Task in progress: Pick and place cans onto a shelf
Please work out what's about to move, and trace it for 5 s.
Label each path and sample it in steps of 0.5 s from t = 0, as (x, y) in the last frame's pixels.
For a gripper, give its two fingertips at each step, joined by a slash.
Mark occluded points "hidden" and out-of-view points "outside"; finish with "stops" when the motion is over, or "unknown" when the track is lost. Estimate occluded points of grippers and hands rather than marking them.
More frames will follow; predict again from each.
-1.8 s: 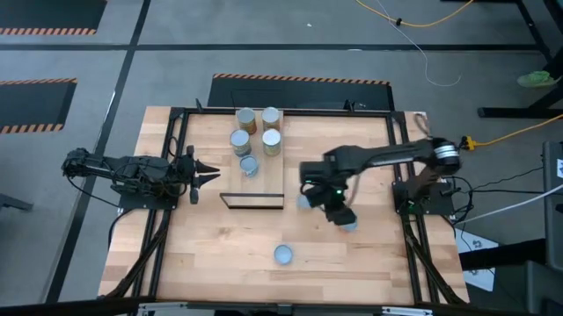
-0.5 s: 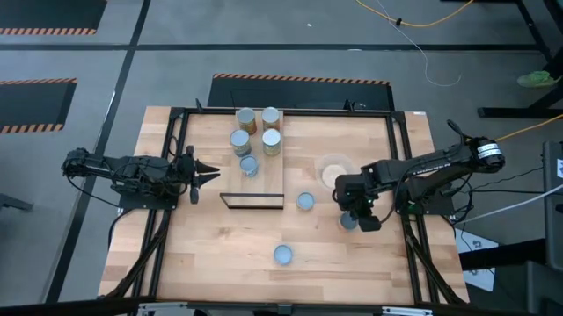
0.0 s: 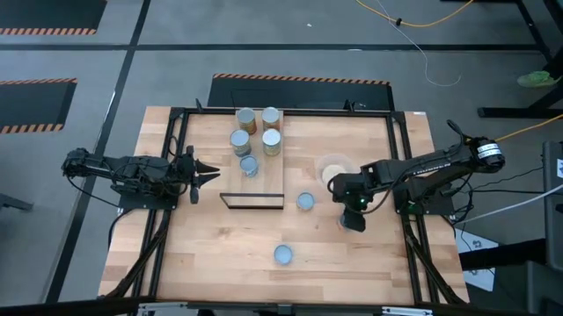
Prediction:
small can with silver lid: (347, 221) hidden (347, 220) (345, 219) hidden (327, 219) (330, 214) stops
robot's right gripper: (344, 223)/(345, 216) (341, 224)/(344, 218) (339, 225)/(343, 219) (336, 225)/(340, 219) (338, 222)/(338, 222) (337, 228)/(337, 228) (344, 219)/(343, 218) (344, 218)/(342, 215) (343, 219)/(340, 214) (324, 211)/(324, 207) (323, 215)/(326, 212)

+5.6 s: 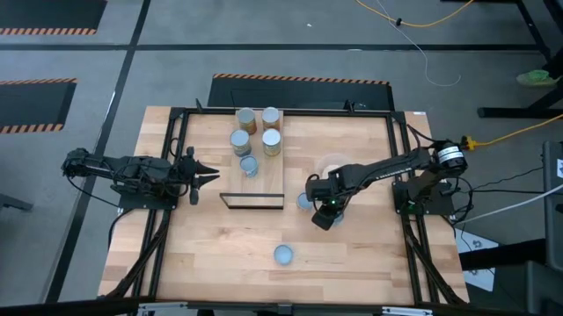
small can with silver lid: (335, 215) (335, 215) (335, 215) (335, 215) (335, 215) hidden hidden hidden hidden (299, 172) (276, 164)
robot's right gripper: (327, 217)/(329, 213) (328, 221)/(330, 217) (329, 224)/(331, 221) (326, 221)/(328, 217) (328, 221)/(330, 217) (332, 220)/(334, 216) (333, 218)/(333, 217) (335, 223)/(335, 223) (325, 207)/(325, 207) (307, 173)/(307, 173) (285, 168)/(285, 168)

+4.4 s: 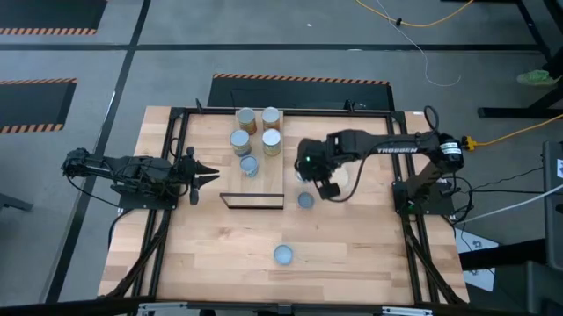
small can with silver lid: (304, 174) (277, 162) (273, 168) stops
robot's left gripper: (220, 172)/(220, 176) (220, 172)/(220, 176) (220, 172)/(220, 176) (220, 172)/(220, 176) (220, 172)/(220, 176) (220, 172)/(220, 176) (220, 172)/(220, 176) (220, 172)/(220, 176) (221, 169)/(221, 173) (216, 169)/(215, 177) (238, 183)/(235, 192)
robot's right gripper: (312, 178)/(312, 178) (286, 166)/(286, 166) (282, 173)/(282, 173) (282, 173)/(282, 173) (281, 173)/(280, 172) (281, 171)/(280, 170) (280, 171)/(278, 168) (283, 172)/(281, 169) (305, 173)/(304, 169) (318, 180)/(317, 177) (330, 196)/(329, 192)

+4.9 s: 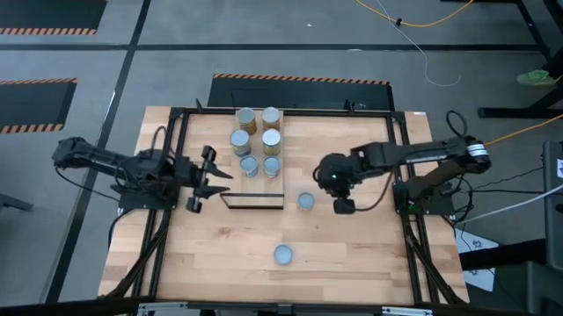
small can with silver lid: (282, 255) (282, 255) (282, 255) (282, 255) (282, 255) (282, 252) (280, 250) (286, 251) (293, 249) (290, 230) (264, 188)
robot's left gripper: (231, 178)/(228, 188) (266, 219)/(262, 229) (281, 266)/(276, 275) (281, 265)/(276, 272) (280, 254)/(275, 260) (279, 255)/(275, 260) (278, 257)/(277, 258) (285, 260)/(284, 260) (293, 259)/(293, 259) (296, 244)/(296, 244) (270, 196)/(270, 196)
robot's right gripper: (327, 194)/(327, 190) (331, 201)/(331, 197) (325, 204)/(326, 200) (319, 204)/(320, 200) stops

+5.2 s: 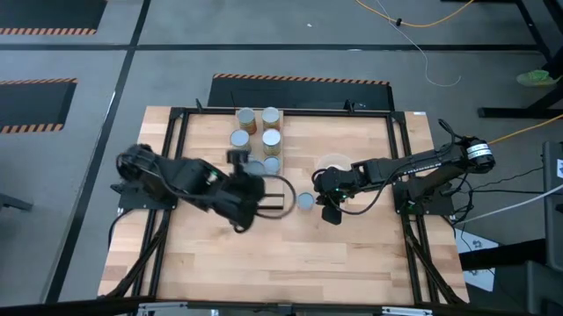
small can with silver lid: (253, 171) (226, 159) (235, 170) (241, 172) (246, 174) (245, 172) (245, 174) (242, 176) stops
can with blue and red label: (249, 166) (249, 166) (249, 166) (249, 165) (249, 165) (247, 162) hidden (205, 145) (205, 141) stops
robot's left gripper: (259, 183)/(259, 183) (231, 165)/(231, 165) (243, 180)/(243, 180) (247, 184)/(247, 184) (251, 180)/(251, 180) (251, 176)/(251, 176) (252, 177)/(252, 177) (247, 179)/(247, 179) (247, 182)/(247, 182) (248, 184)/(249, 185) (249, 187)/(250, 188)

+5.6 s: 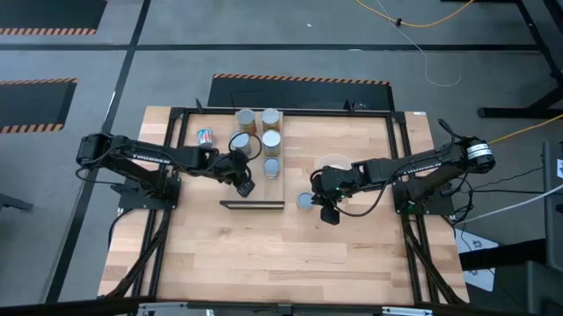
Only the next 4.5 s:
small can with silver lid: (244, 181) (244, 185) (243, 188) (243, 192) stops
robot's left gripper: (249, 179)/(250, 180) (248, 170)/(248, 170) (249, 176)/(249, 176) (250, 179)/(250, 179) (242, 166)/(242, 167) (228, 147)/(230, 151) stops
robot's right gripper: (312, 203)/(312, 200) (312, 203)/(312, 200) (312, 203)/(312, 200) (312, 203)/(312, 200) (311, 203)/(311, 200) (310, 205)/(310, 196) (311, 213)/(310, 203) (309, 211)/(308, 202) (309, 210)/(308, 205) (301, 207)/(301, 207)

